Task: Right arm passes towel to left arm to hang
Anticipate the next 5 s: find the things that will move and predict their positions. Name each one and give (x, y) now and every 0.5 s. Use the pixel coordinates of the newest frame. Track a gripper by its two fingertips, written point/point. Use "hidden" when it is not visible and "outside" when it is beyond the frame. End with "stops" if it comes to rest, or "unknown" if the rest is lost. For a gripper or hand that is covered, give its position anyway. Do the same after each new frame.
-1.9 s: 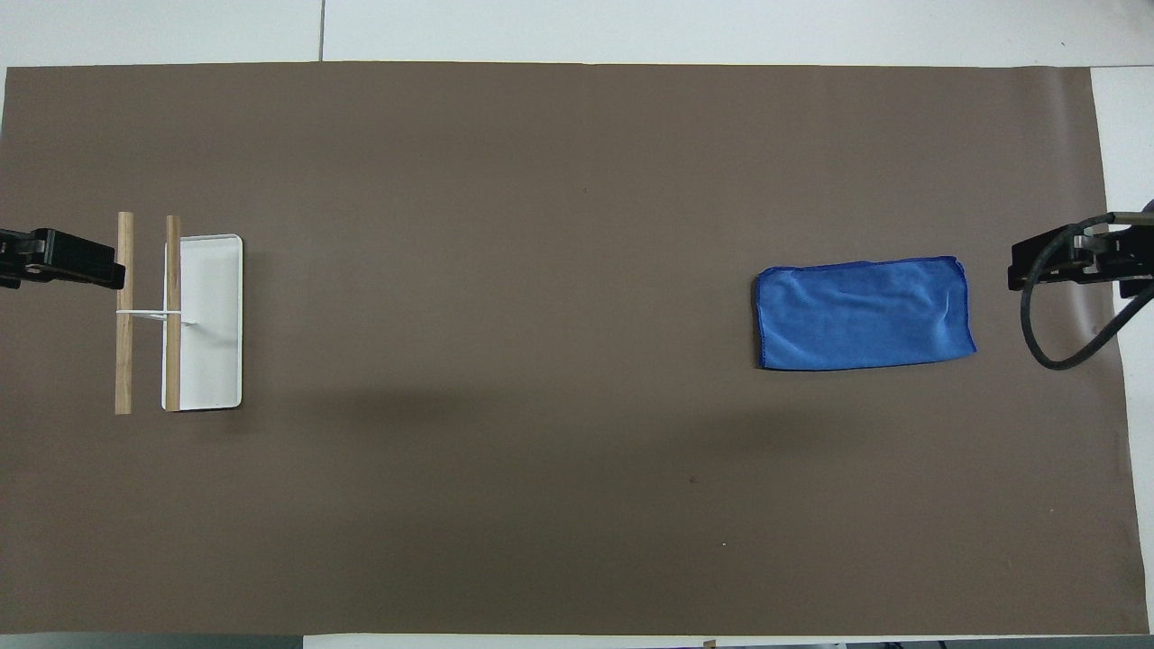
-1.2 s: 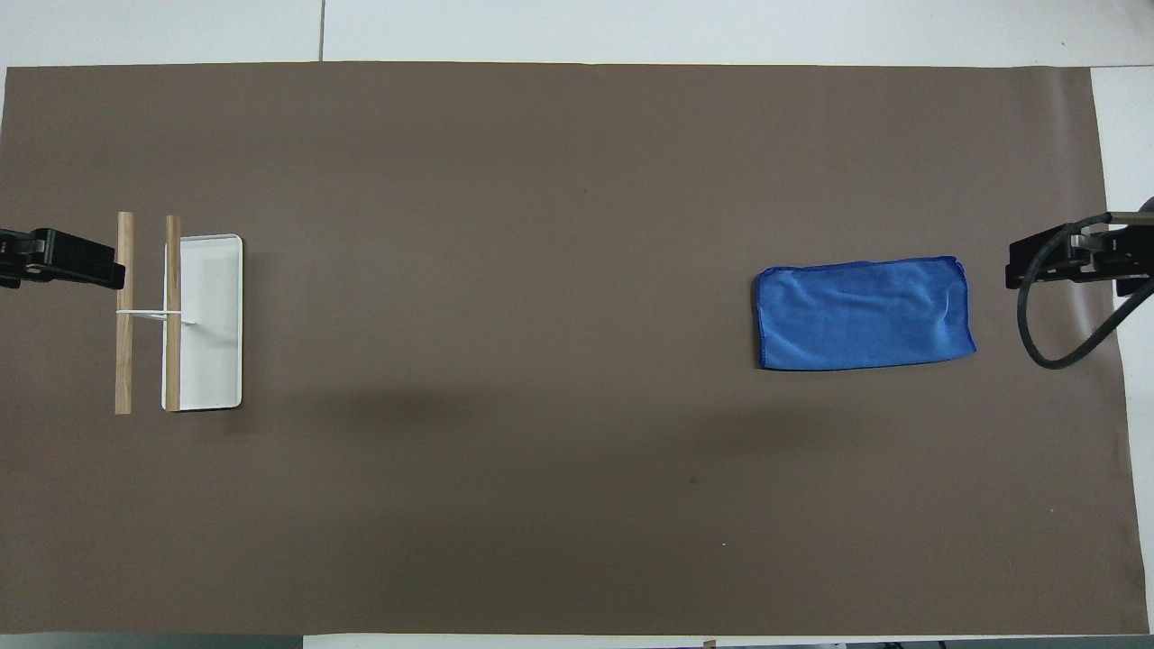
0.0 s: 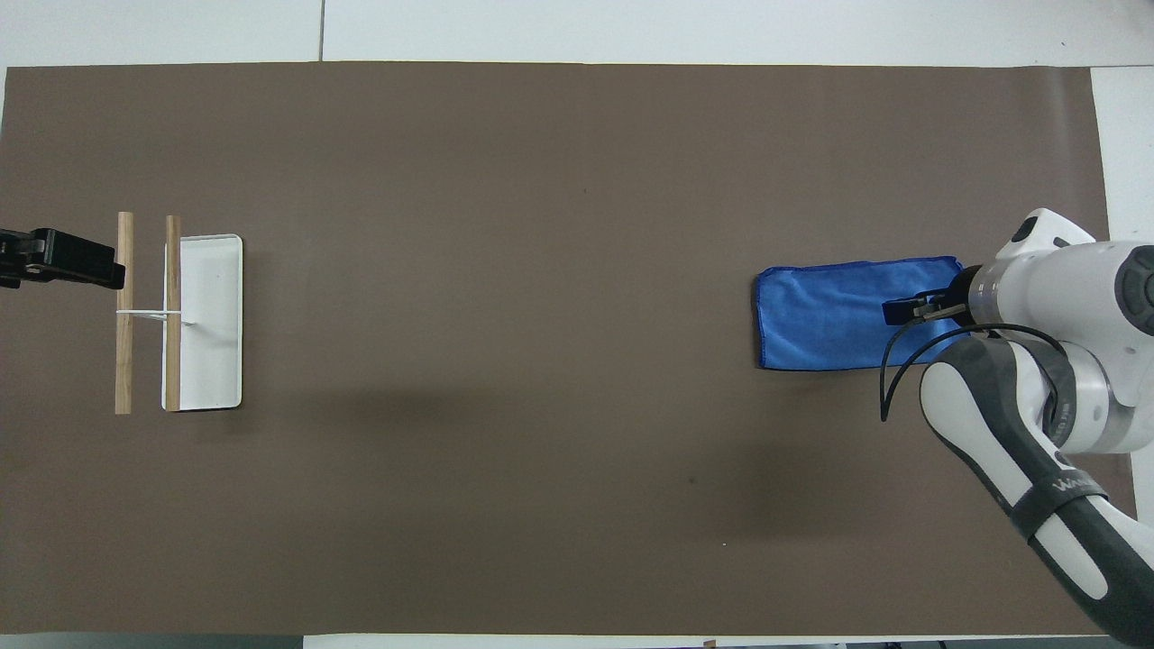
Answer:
blue towel: (864, 314) (864, 314) (854, 315) (822, 283) (714, 257) (587, 238) (508, 241) (444, 247) (431, 248) stops
robot's left gripper: (115, 278)/(18, 279) (115, 278)/(18, 279) (115, 278)/(18, 279) (115, 278)/(18, 279) (115, 278)/(18, 279) (117, 283)/(20, 284) (134, 291)/(40, 297) (242, 260)/(177, 309) (342, 241)/(311, 318) (372, 232)/(371, 312) (414, 238)/(421, 303)
robot's right gripper: (953, 293)/(887, 309) (911, 303)/(869, 314) (885, 306)/(881, 307) (849, 278)/(845, 278) (729, 228)/(724, 226) (611, 202)/(609, 198) (503, 209)/(502, 204) (472, 201)/(471, 195) (450, 210)/(450, 205) stops

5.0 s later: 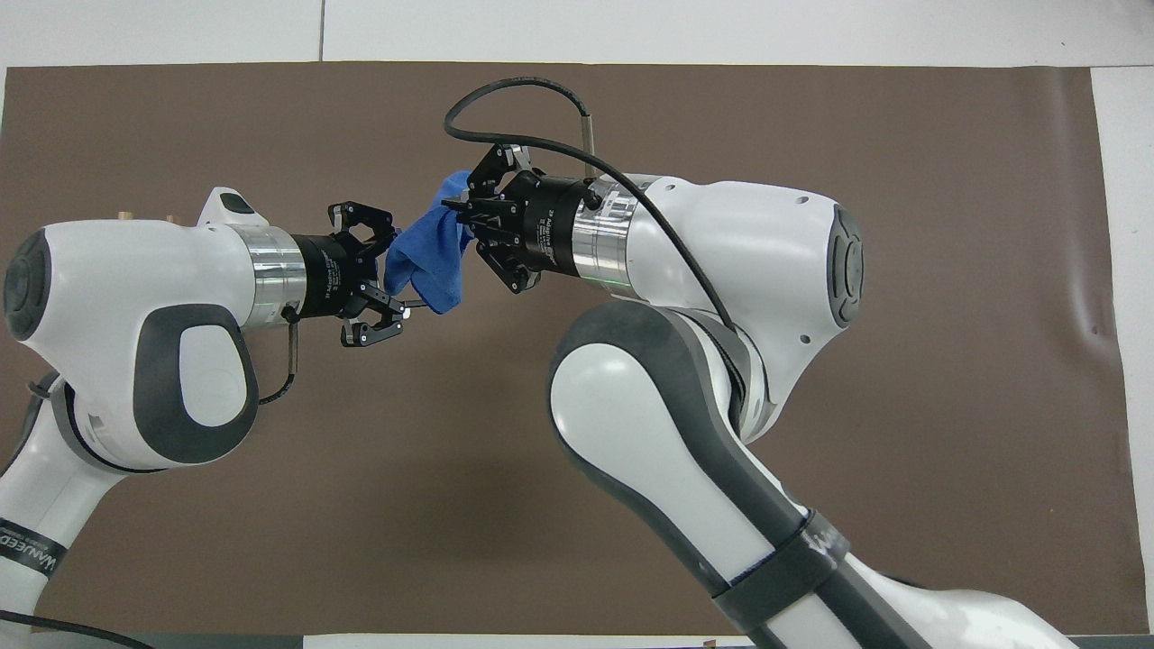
blue towel: (429, 249) (426, 243) (432, 240) (295, 243) (237, 274) (169, 289) (141, 296) (138, 301) (151, 303) (173, 301) (173, 301)
robot's left gripper: (415, 238)/(421, 301) (393, 232)/(394, 234) (363, 210)/(363, 211) (281, 202)/(281, 204) (179, 230)/(178, 232) (55, 250)/(54, 252) outside outside (12, 297)/(3, 320) outside (84, 181)/(27, 240)
robot's right gripper: (450, 211)/(449, 205) (451, 209)/(451, 204) (477, 215)/(472, 199) (656, 226)/(614, 174) (852, 240)/(787, 218) (1018, 250)/(931, 241) (1151, 267)/(1041, 263) (1126, 278)/(1021, 274) (1124, 286)/(1019, 280) stops

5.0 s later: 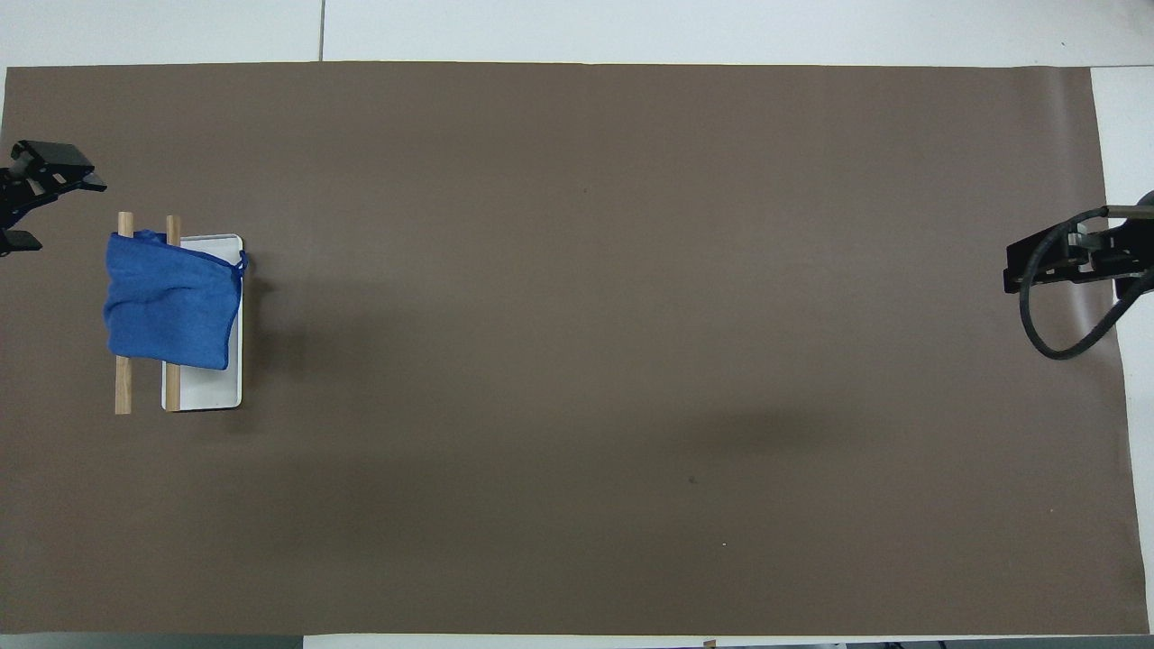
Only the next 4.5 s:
robot's left gripper: (87, 182)/(29, 240) (122, 225)/(35, 250) (119, 263)/(21, 271) (134, 279)/(39, 279) (139, 291)/(45, 290) (159, 293)/(65, 289) (143, 293)/(47, 290) (136, 290)/(40, 288) stops

